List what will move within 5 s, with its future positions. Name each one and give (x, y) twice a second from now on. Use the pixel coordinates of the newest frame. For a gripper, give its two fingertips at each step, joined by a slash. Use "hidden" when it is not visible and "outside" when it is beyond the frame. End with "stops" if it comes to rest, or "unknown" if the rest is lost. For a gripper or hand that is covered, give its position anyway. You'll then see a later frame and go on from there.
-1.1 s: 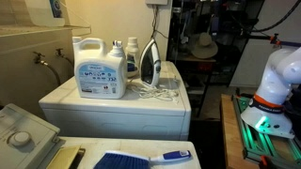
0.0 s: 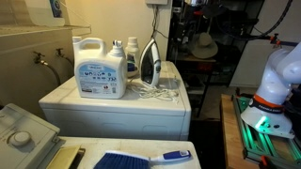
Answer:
gripper: (189, 41)/(179, 46) (181, 51)/(168, 55) (177, 57)/(163, 61) (175, 60)/(162, 65) (170, 63)/(157, 69) (165, 66)/(152, 71) (160, 67)/(148, 71) (155, 70)/(149, 71) (154, 69)/(149, 70) (155, 65)/(149, 64) (158, 62)/(151, 60)

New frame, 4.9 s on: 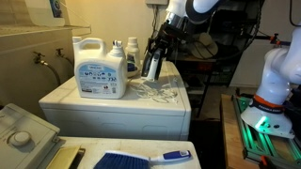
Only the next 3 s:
white and black clothes iron: (153, 58) (160, 70) (165, 76) (162, 76) (159, 78) stops
white power cord: (155, 91) (163, 91) (168, 94) (166, 94) stops
gripper: (157, 63)/(151, 61) (161, 63)/(155, 60) (166, 69)/(160, 66) (168, 69)/(160, 65) (173, 64)/(160, 58) (190, 49)/(178, 48) (194, 33)/(184, 36)

